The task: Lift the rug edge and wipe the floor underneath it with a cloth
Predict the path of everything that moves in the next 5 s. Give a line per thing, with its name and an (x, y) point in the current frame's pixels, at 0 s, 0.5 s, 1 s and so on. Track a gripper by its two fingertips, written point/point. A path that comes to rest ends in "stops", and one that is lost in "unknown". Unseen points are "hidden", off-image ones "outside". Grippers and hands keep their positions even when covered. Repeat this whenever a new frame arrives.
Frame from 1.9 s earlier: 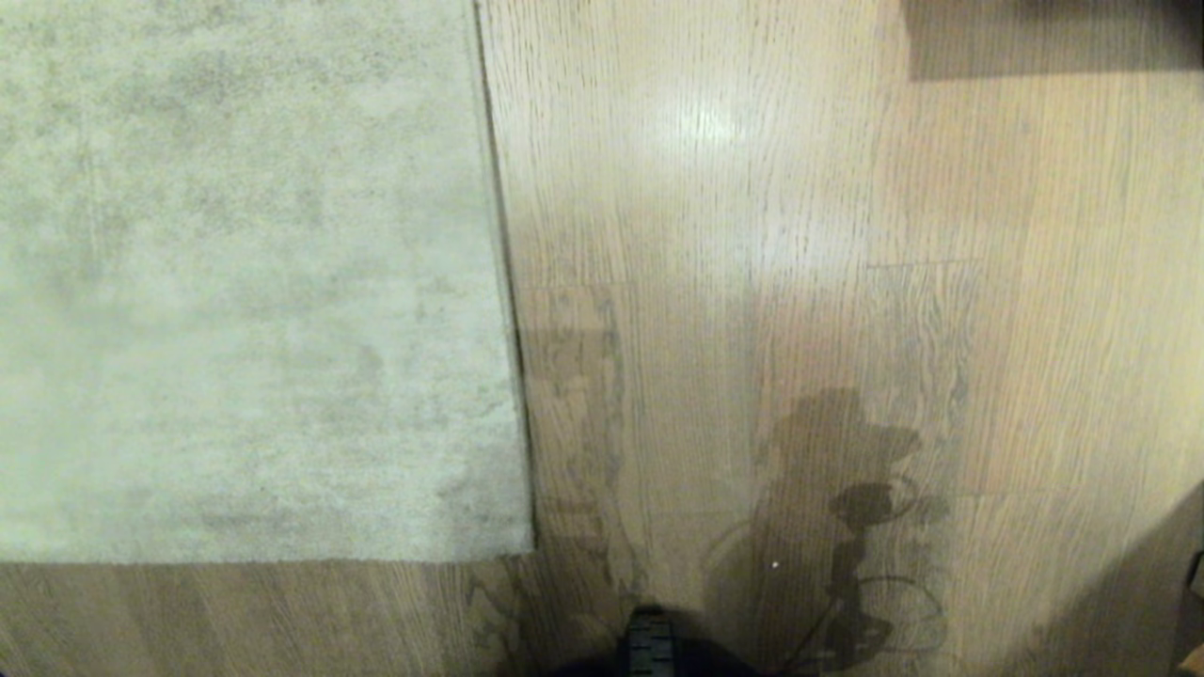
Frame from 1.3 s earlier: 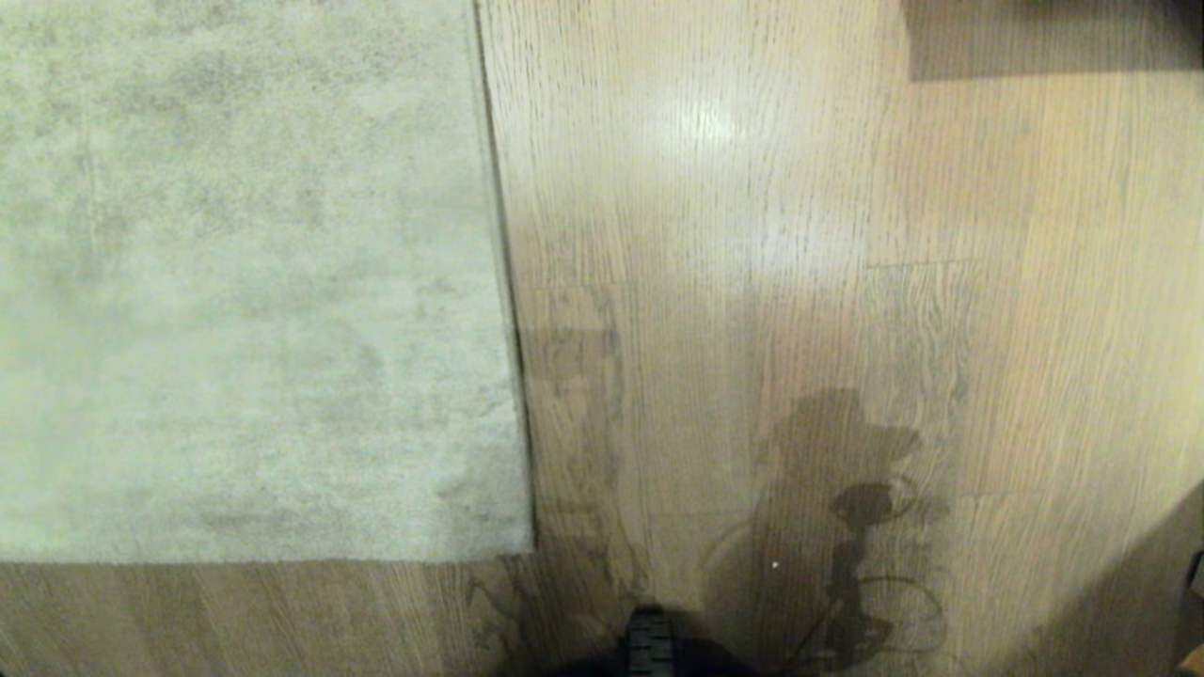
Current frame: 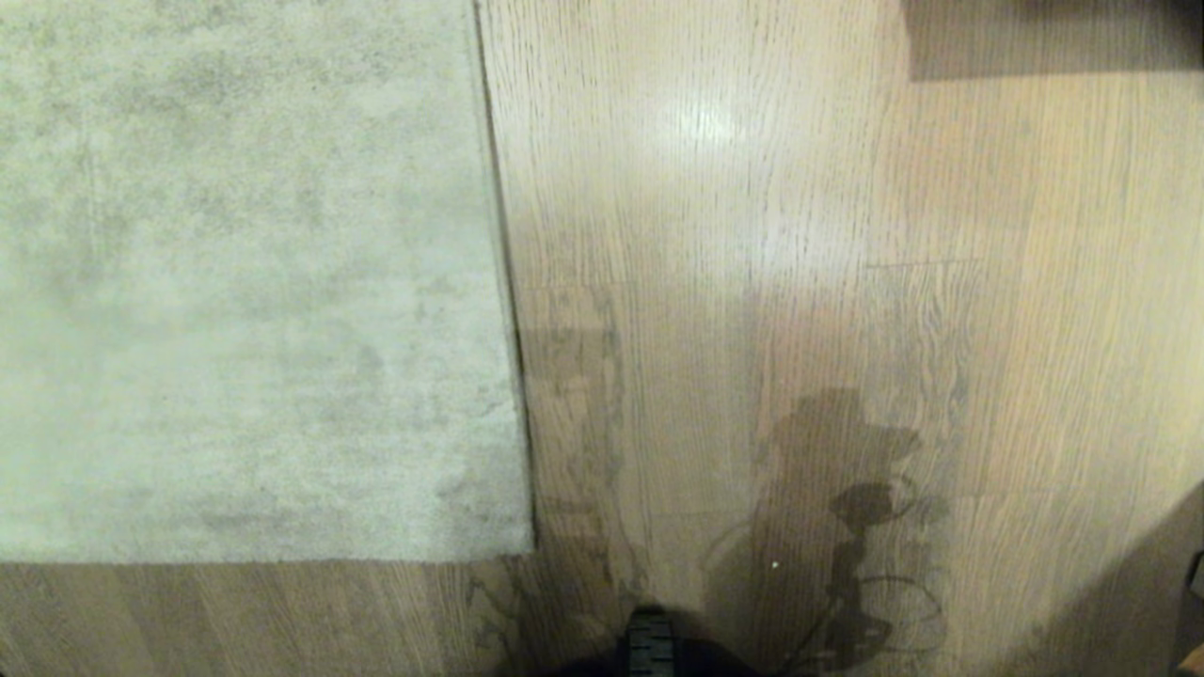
robot's left gripper: outside outside (75, 647)/(79, 648) (231, 541)/(233, 542) (384, 499)/(386, 500) (483, 460)/(486, 461) (512, 439)/(543, 450) (489, 401)/(553, 425) (478, 372)/(551, 405) (475, 355)/(547, 397) (461, 354)/(534, 401)

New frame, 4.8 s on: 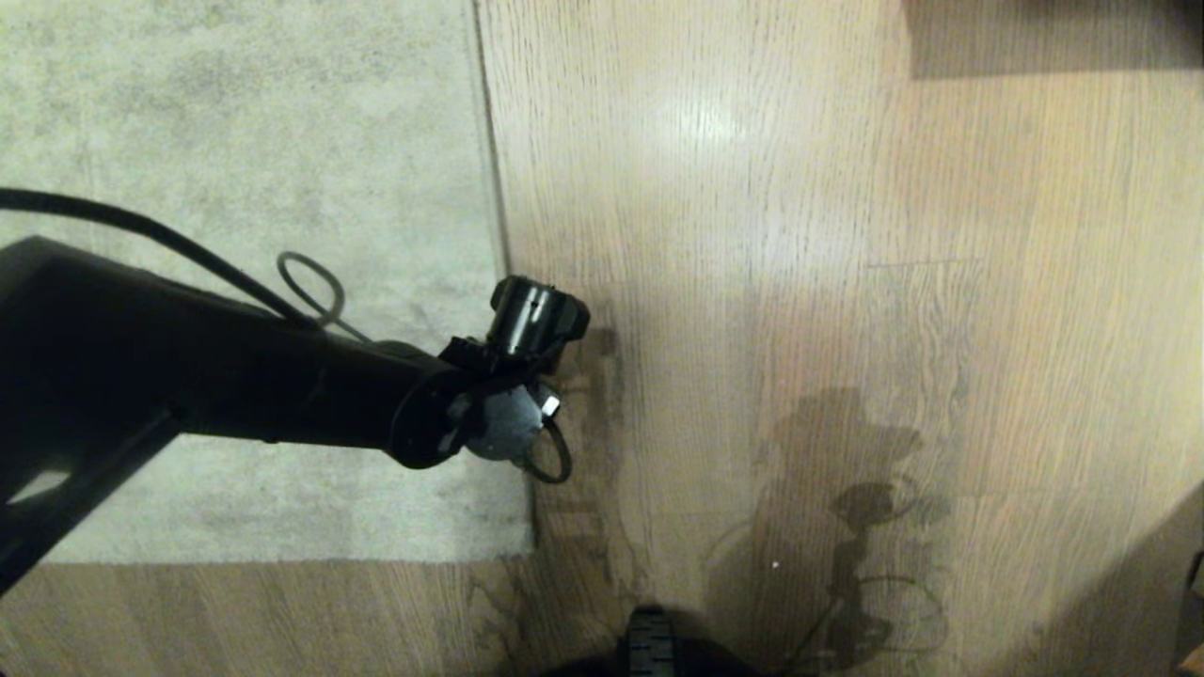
light grey rug: (252, 284) (252, 284) (252, 284) (252, 284) (252, 284) (247, 287) (241, 291) (226, 281) stops
robot's left gripper: (470, 356)/(542, 401) (460, 354)/(533, 400) (469, 355)/(541, 401) (470, 359)/(539, 405) (445, 361)/(515, 407) (416, 356)/(486, 408) (373, 374)/(446, 430) (338, 396)/(416, 455) (324, 396)/(405, 456) (302, 393)/(386, 454) (304, 392)/(387, 452)

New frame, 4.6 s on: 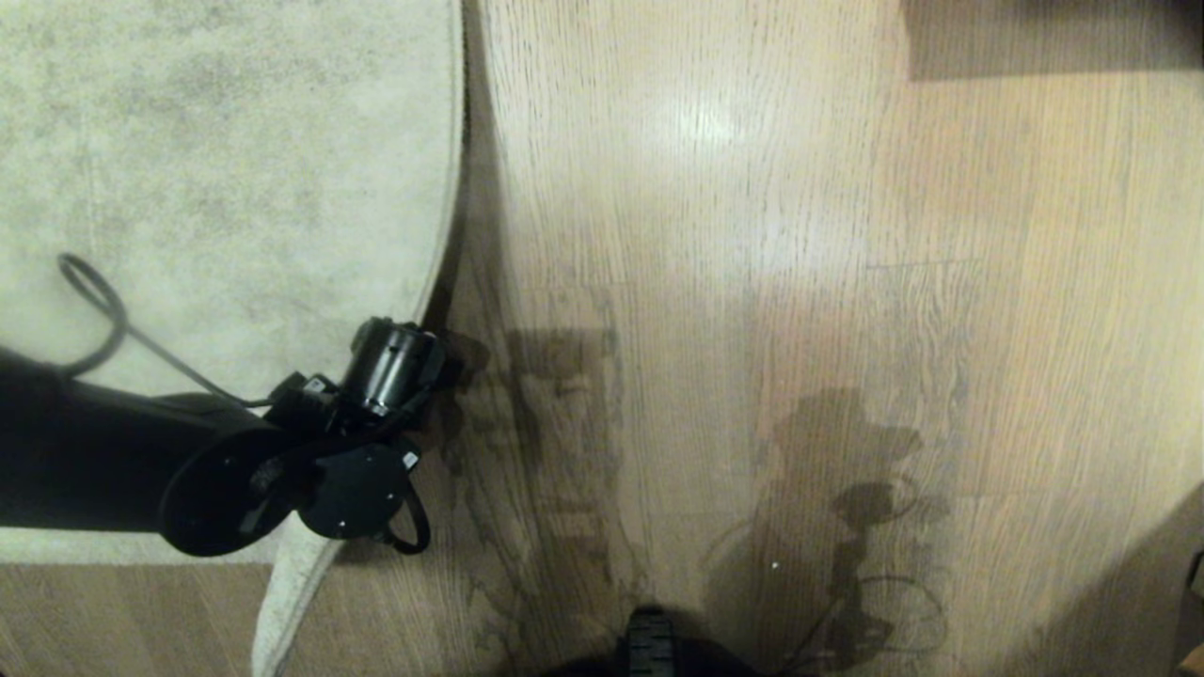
light grey rug: (218, 275) (225, 278) (232, 282) (237, 286) (242, 288) (240, 286) (238, 283) (235, 280) (226, 268) (219, 259) (216, 255)
robot's left gripper: (297, 392)/(381, 454) (312, 390)/(396, 449) (350, 385)/(429, 440) (366, 382)/(443, 437) (375, 379)/(452, 435) (381, 397)/(438, 441) (401, 423)/(407, 427) (385, 418)/(391, 423) (368, 404)/(374, 408) (337, 388)/(344, 393) (345, 371)/(352, 377)

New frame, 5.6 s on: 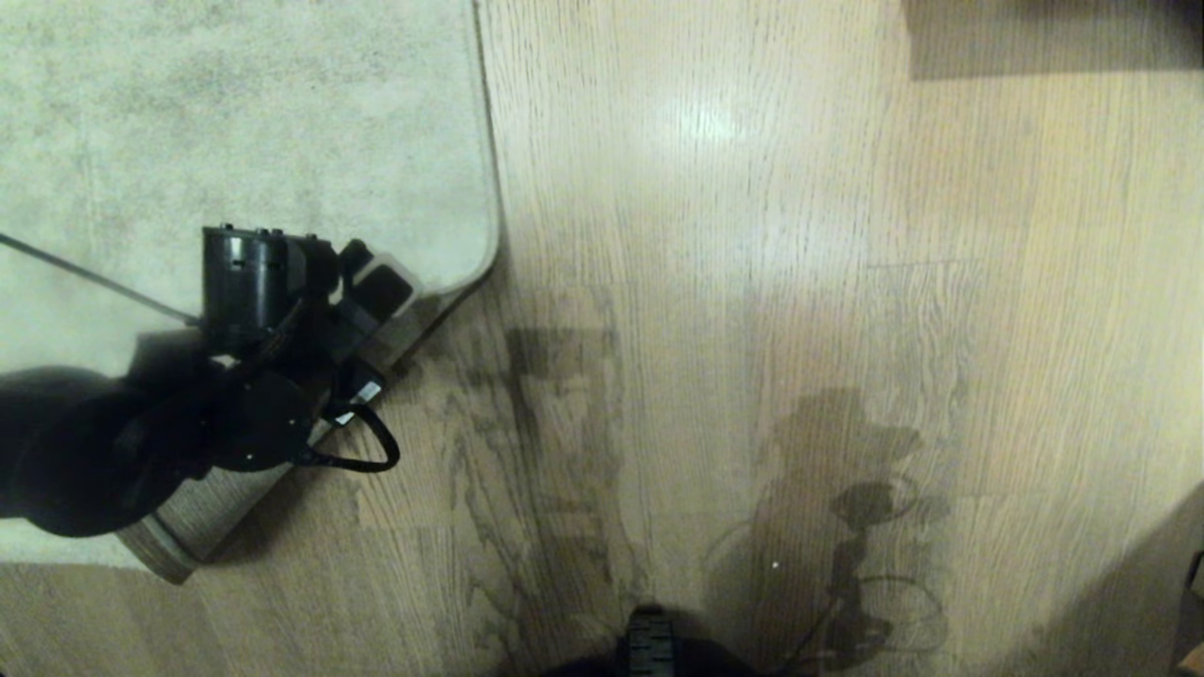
light grey rug: (213, 250) (211, 247) (209, 244) (211, 248) (211, 248) (211, 248) (221, 254) (236, 263) (248, 268) stops
robot's left gripper: (328, 336)/(335, 341) (310, 324)/(318, 330) (304, 322)/(312, 327) (301, 345)/(309, 350) stops

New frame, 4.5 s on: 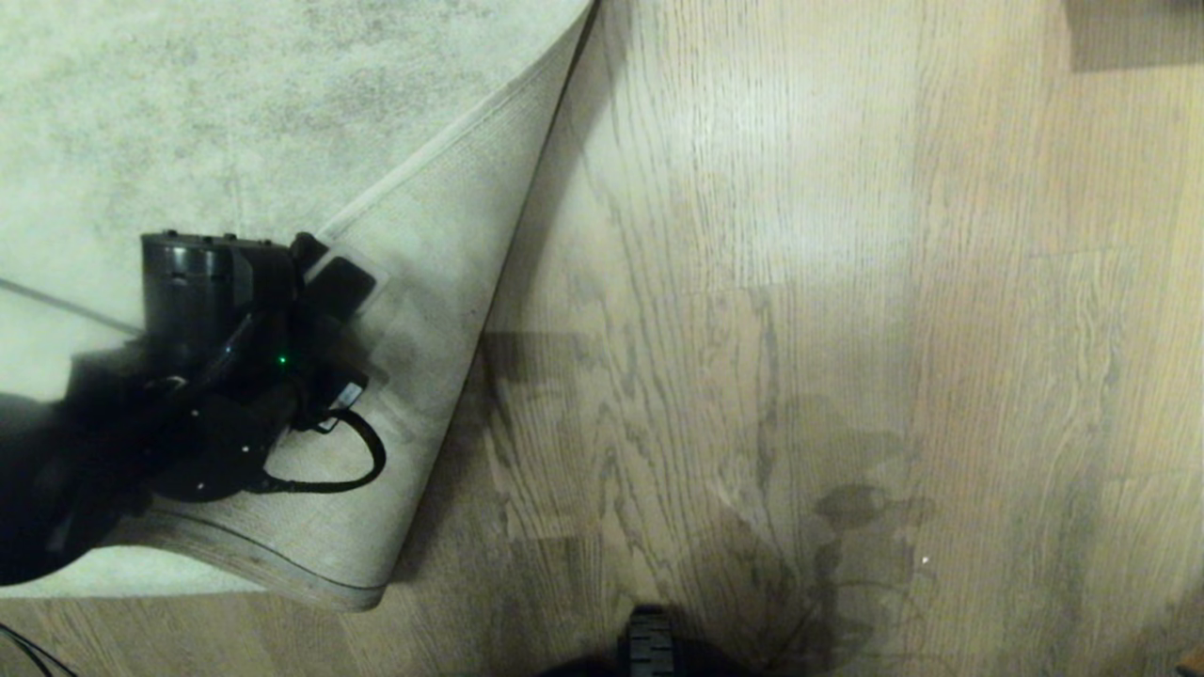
orange cloth: (1198, 666) (1198, 666) (1198, 666) hidden hidden (1149, 410) (1047, 404) (855, 394) (707, 401) (648, 402) (589, 404)
robot's left gripper: (295, 349)/(304, 354) (296, 353)/(304, 357) (296, 353)/(304, 358) (299, 354)/(307, 359) (303, 356)/(311, 360) (304, 355)/(312, 359) (316, 354)/(324, 359) (321, 353)/(329, 357) (314, 359)/(322, 363) (312, 360)/(320, 364) (302, 359)/(310, 363)
robot's right gripper: outside outside outside outside outside (1195, 488)/outside (963, 369)/(977, 357) (766, 375)/(778, 364) (669, 405)/(680, 394) (606, 404)/(618, 395) (554, 409)/(566, 401)

